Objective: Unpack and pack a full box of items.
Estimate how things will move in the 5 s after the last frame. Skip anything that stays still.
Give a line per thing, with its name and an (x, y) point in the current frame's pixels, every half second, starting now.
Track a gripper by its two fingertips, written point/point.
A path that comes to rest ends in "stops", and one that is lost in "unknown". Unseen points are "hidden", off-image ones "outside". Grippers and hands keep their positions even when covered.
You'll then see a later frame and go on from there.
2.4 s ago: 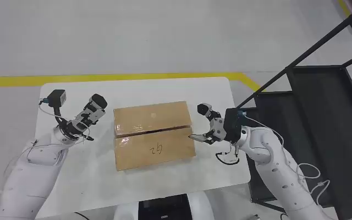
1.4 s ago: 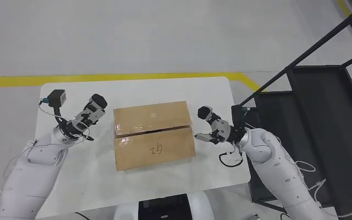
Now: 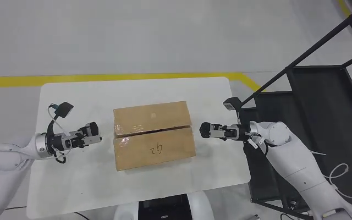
robot's left gripper: (101, 128)/(100, 140) (92, 133)/(88, 141) (92, 133)/(88, 141) (92, 133)/(88, 141) (92, 133)/(88, 141) (92, 133)/(88, 141) (92, 133)/(88, 141) (92, 133)/(88, 141) (92, 133)/(88, 141) (93, 132)/(89, 139) (97, 129)/(93, 137)
robot's right gripper: (211, 135)/(200, 130) (208, 127)/(203, 127) (199, 131)/(195, 131) (193, 134)/(188, 134) (202, 146)/(189, 148) (192, 177)/(184, 178) (181, 188)/(181, 177) (183, 185)/(187, 167) (191, 169)/(181, 158) (186, 128)/(183, 136) (184, 103)/(176, 111)

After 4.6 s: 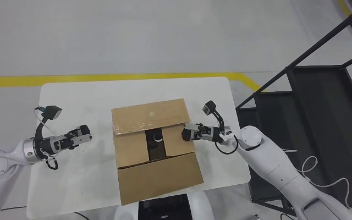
cardboard box: (153, 135) (153, 135) (153, 135) (153, 135) (153, 135) (153, 135) (153, 135) (153, 135) (145, 140) stops
white ring: (158, 136) (158, 136) (158, 136) (158, 136) (158, 136) (158, 136) (158, 136) (158, 136) (152, 142) hidden hidden
small dark metal fitting: (153, 145) (153, 145) (153, 145) (153, 145) (153, 145) (153, 145) (153, 145) hidden hidden (146, 150) (146, 150)
robot's left gripper: (92, 131)/(89, 138) (100, 131)/(96, 139) (102, 132)/(99, 139) (102, 134)/(98, 141) (100, 133)/(96, 140) (79, 116)/(70, 122) (85, 115)/(76, 120) (81, 115)/(71, 120) (78, 116)/(68, 121) (68, 116)/(57, 122) (74, 115)/(65, 120)
robot's right gripper: (186, 125)/(182, 134) (181, 98)/(173, 106) (162, 79)/(166, 84) (158, 85)/(169, 89) (152, 74)/(158, 81) (142, 119)/(150, 125) (141, 150)/(156, 148) (133, 152)/(147, 149) (122, 158)/(127, 152) (106, 148)/(119, 143) (125, 148)/(136, 143)

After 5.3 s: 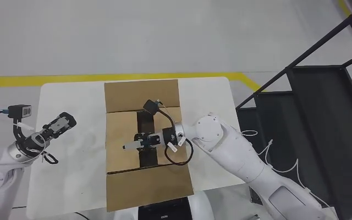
cardboard box: (145, 140) (145, 140) (145, 140) (145, 140) (141, 141) (140, 141) (140, 141) (140, 141) (141, 142) (145, 143) (153, 144)
white ring: hidden hidden hidden hidden hidden hidden hidden (147, 144) (148, 144) (152, 146) (158, 146)
robot's left gripper: (74, 115)/(65, 120) (74, 115)/(65, 120) (74, 115)/(65, 120) (73, 114)/(64, 118) (69, 113)/(57, 117) (44, 103)/(23, 112) (64, 112)/(53, 112) (72, 117)/(63, 112) (94, 124)/(94, 118) (105, 130)/(106, 124) (98, 119)/(97, 114)
robot's right gripper: (125, 148)/(135, 143) (119, 146)/(136, 145) (119, 144)/(143, 145) (112, 155)/(137, 155) (84, 154)/(107, 151) (55, 165)/(85, 157) (52, 162)/(83, 154) (62, 151)/(90, 145) (131, 121)/(145, 127) (145, 121)/(157, 126) (144, 124)/(157, 128)

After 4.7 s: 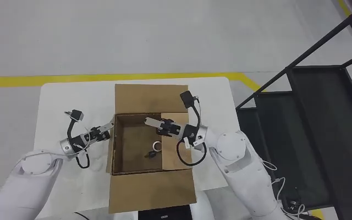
robot's left gripper: (111, 130)/(112, 125) (84, 109)/(79, 108) (112, 105)/(109, 118) (155, 124)/(166, 137) (171, 129)/(184, 137) (194, 121)/(199, 132) (211, 126)/(212, 132) (180, 103)/(183, 109) (163, 128)/(174, 135) (181, 126)/(189, 130) (198, 134)/(204, 141)
robot's right gripper: (146, 121)/(158, 126) (148, 123)/(160, 127) (183, 114)/(192, 125) (203, 117)/(206, 130) (204, 125)/(204, 136) (211, 152)/(201, 151) (206, 161)/(196, 160) (199, 158)/(191, 162) (191, 156)/(188, 162) (191, 165)/(189, 169) (199, 171)/(194, 168)

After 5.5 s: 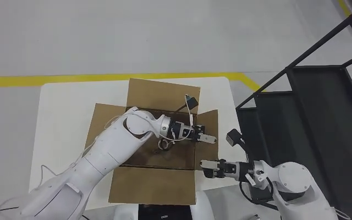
metal cylindrical sleeve: hidden (175, 136) (175, 136) (175, 136) (174, 135) (174, 135) hidden hidden (169, 136) (167, 133) (173, 126)
robot's left gripper: (207, 135)/(214, 141) (180, 107)/(185, 114) (135, 103)/(137, 111) (119, 117)/(118, 122) (112, 120)/(110, 123) (105, 122)/(101, 124) (110, 128)/(106, 131) (113, 129)/(111, 132) (115, 130)/(114, 133) stops
robot's right gripper: (201, 164)/(204, 169) (192, 152)/(200, 164) (199, 140)/(209, 156) (192, 137)/(203, 153) (191, 128)/(204, 142) (155, 138)/(183, 136) (153, 141)/(183, 134) (156, 141)/(184, 135) (160, 138)/(178, 134) (160, 132)/(171, 130) (168, 128)/(178, 127)

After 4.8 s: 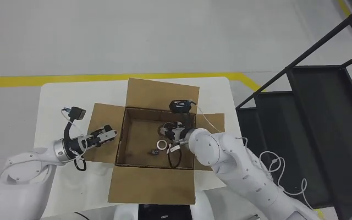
cardboard box: (157, 140) (157, 140) (157, 140) (157, 140) (157, 140) (157, 140) (157, 140) (157, 140) (155, 140) (147, 139) (146, 137)
metal cylindrical sleeve: (166, 130) (190, 117) (218, 107) (229, 110) (227, 117) stops
white ring: (162, 145) (162, 145) (162, 145) (162, 145) (162, 145) (162, 145) (162, 145) (162, 145) (161, 145) (156, 144) (152, 142)
small dark metal fitting: (154, 152) (154, 152) (154, 152) (154, 152) (154, 152) (154, 152) (154, 152) (154, 152) (153, 152) (148, 151) (145, 150)
robot's left gripper: (116, 131)/(115, 134) (118, 131)/(117, 134) (118, 131)/(117, 133) (117, 132)/(115, 134) (118, 135)/(117, 136) (120, 135)/(120, 137) (122, 134)/(123, 137) (132, 134)/(134, 142) (132, 123)/(146, 131) (122, 119)/(137, 125) (120, 123)/(136, 130)
robot's right gripper: (161, 130)/(172, 128) (186, 117)/(195, 118) (227, 104)/(234, 109) (230, 106)/(238, 112) (224, 114)/(232, 120) (220, 119)/(227, 125) (221, 116)/(228, 122) (227, 115)/(234, 121) (228, 113)/(235, 120) stops

